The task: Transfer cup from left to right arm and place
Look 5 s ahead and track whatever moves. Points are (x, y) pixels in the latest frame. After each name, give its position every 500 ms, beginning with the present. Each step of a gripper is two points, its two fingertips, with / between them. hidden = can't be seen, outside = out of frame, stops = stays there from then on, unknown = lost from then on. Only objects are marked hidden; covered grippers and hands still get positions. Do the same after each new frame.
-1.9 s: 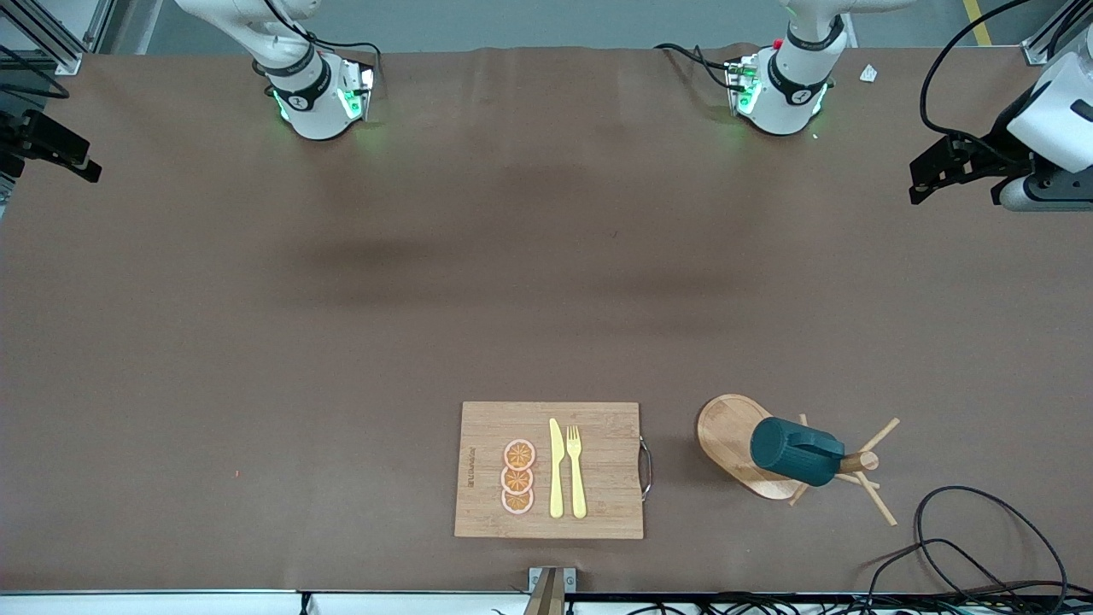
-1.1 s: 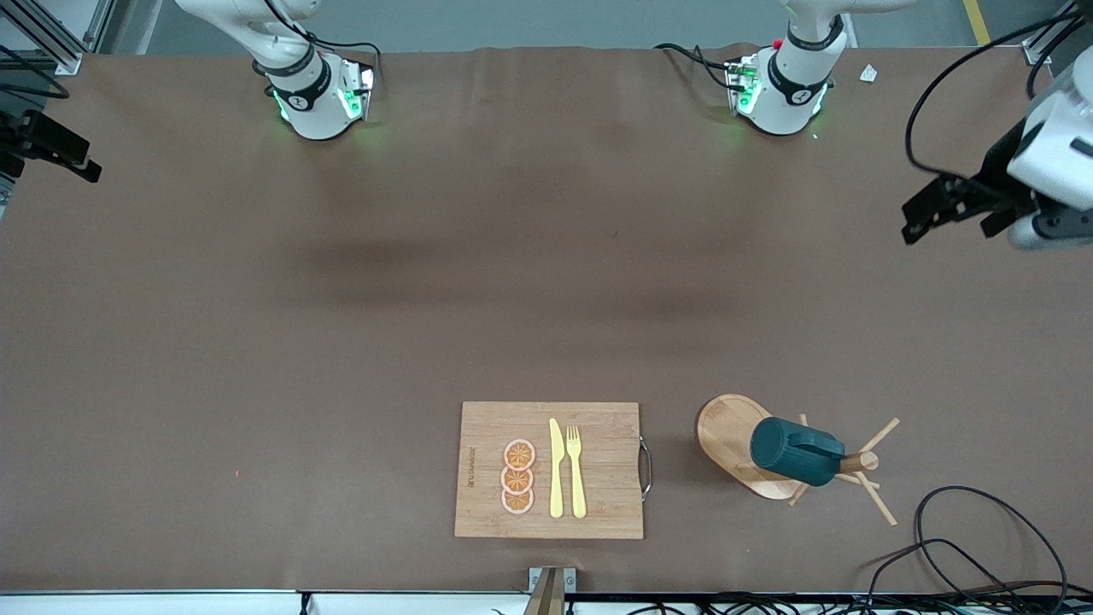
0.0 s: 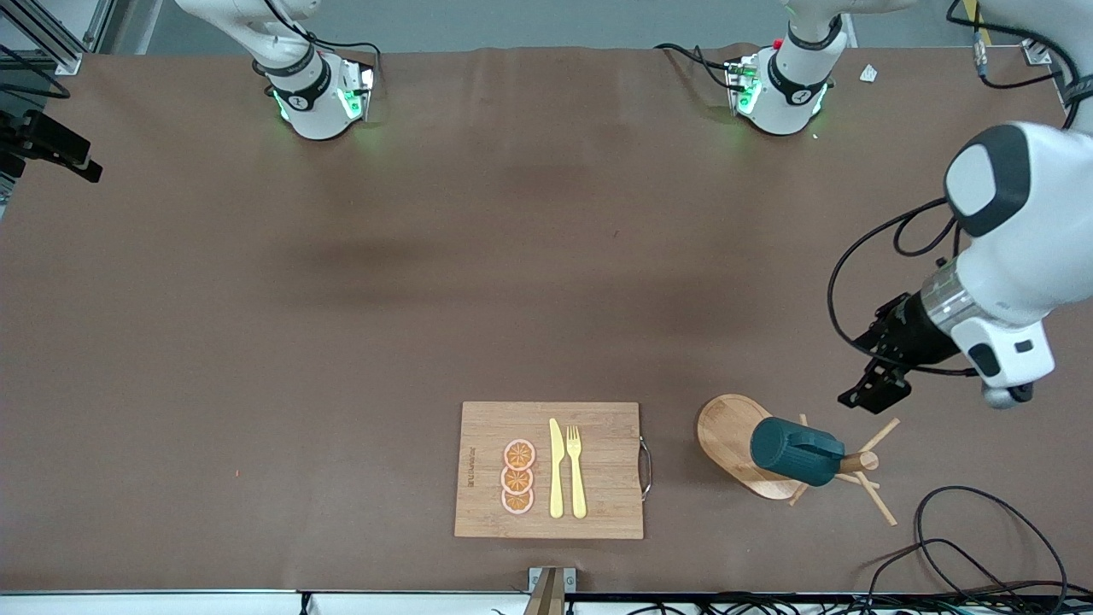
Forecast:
dark teal cup: (796, 451) (796, 451) (796, 451) (796, 451) (796, 451) (790, 456) (757, 450) (681, 427) (588, 378) (535, 344) (517, 328)
robot's left gripper: (844, 402)/(856, 351) (828, 443)/(820, 386) (821, 463)/(808, 407) (808, 471)/(796, 415) (802, 483)/(789, 428) (790, 485)/(778, 432) (771, 482)/(762, 435) (684, 451)/(686, 407) (555, 378)/(582, 348) (499, 335)/(536, 322) (495, 323)/(533, 318)
robot's right gripper: (24, 171)/(97, 175) (26, 171)/(98, 175) (26, 171)/(98, 175) (26, 171)/(98, 175) (26, 171)/(98, 175) (26, 171)/(98, 175) (26, 171)/(98, 176) (26, 171)/(98, 176) (25, 172)/(97, 176) (30, 178)/(101, 182) (52, 211)/(120, 215)

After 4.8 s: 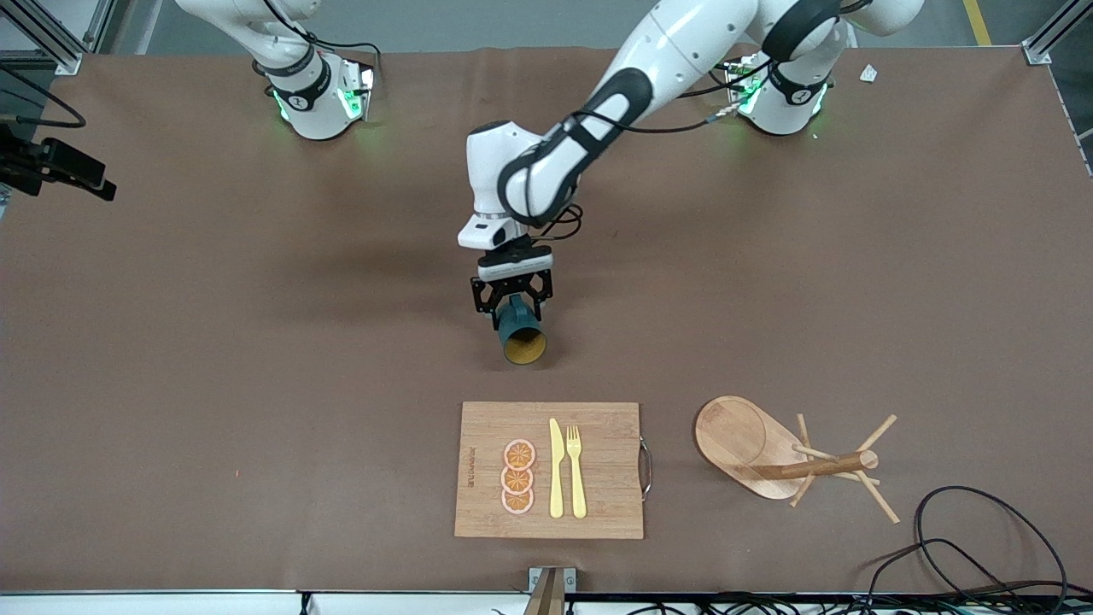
dark teal cup: (521, 331) (512, 324) (504, 316) (504, 316) (504, 316) (504, 316) (504, 316) (503, 318) (478, 327) (396, 337) (313, 340)
robot's left gripper: (496, 326)/(534, 318) (486, 321)/(524, 320) (482, 309)/(525, 310) (481, 250)/(522, 240) (498, 198)/(536, 175) (538, 189)/(579, 157) (636, 242)/(691, 209) (735, 281)/(802, 257) (869, 281)/(944, 270) (971, 239)/(1054, 235) (978, 194)/(1059, 192)
robot's right gripper: (42, 190)/(111, 195) (93, 269)/(155, 273) (144, 318)/(202, 318) (242, 324)/(296, 325) (310, 340)/(359, 340) (386, 319)/(432, 313) (458, 297)/(502, 292) (477, 319)/(499, 317) (464, 338)/(466, 337) (376, 357)/(378, 355) (300, 359)/(301, 357)

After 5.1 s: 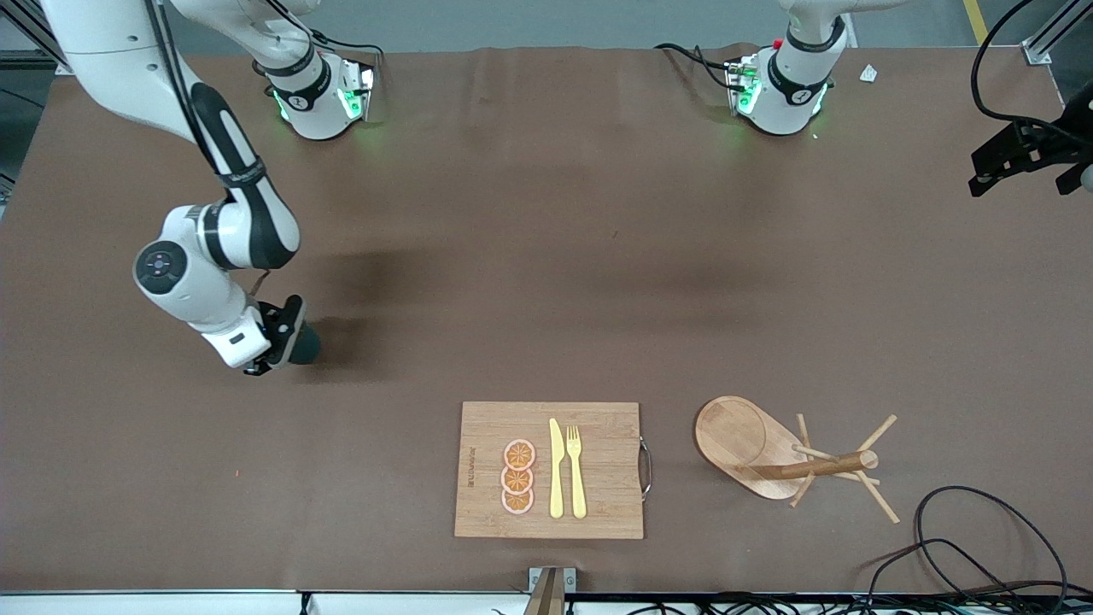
dark teal cup: (292, 340) (277, 334) (262, 327) (248, 321) stops
robot's left gripper: (974, 192)/(1055, 190) (950, 200)/(1029, 201) (913, 200)/(988, 203) (908, 199)/(982, 203) (919, 216)/(995, 219) (924, 220)/(1001, 222) (926, 221)/(1003, 221) (916, 213)/(992, 214) stops
robot's right gripper: (283, 358)/(283, 356) (253, 350)/(253, 348) (246, 344)/(246, 342) (247, 340)/(247, 337) (244, 348)/(243, 319) (201, 354)/(219, 306) (190, 353)/(228, 312) (153, 323)/(207, 304) (125, 284)/(184, 282) (80, 262)/(145, 262) (85, 253)/(150, 257)

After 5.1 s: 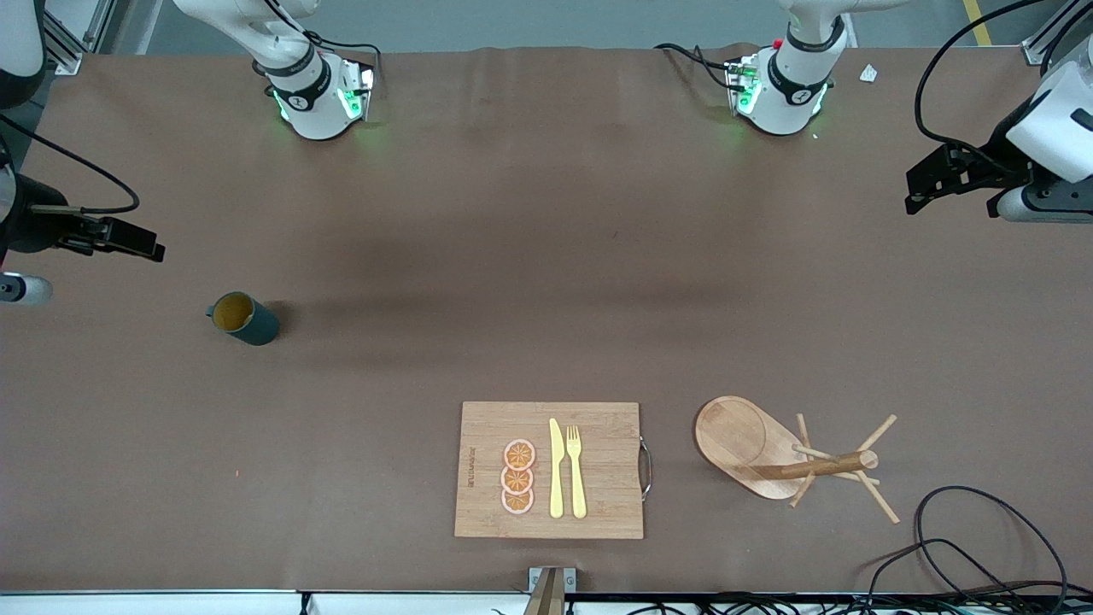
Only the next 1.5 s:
robot's right gripper: (94, 248)/(159, 254) (76, 223)/(144, 228) (62, 200)/(130, 206) (54, 201)/(123, 207)

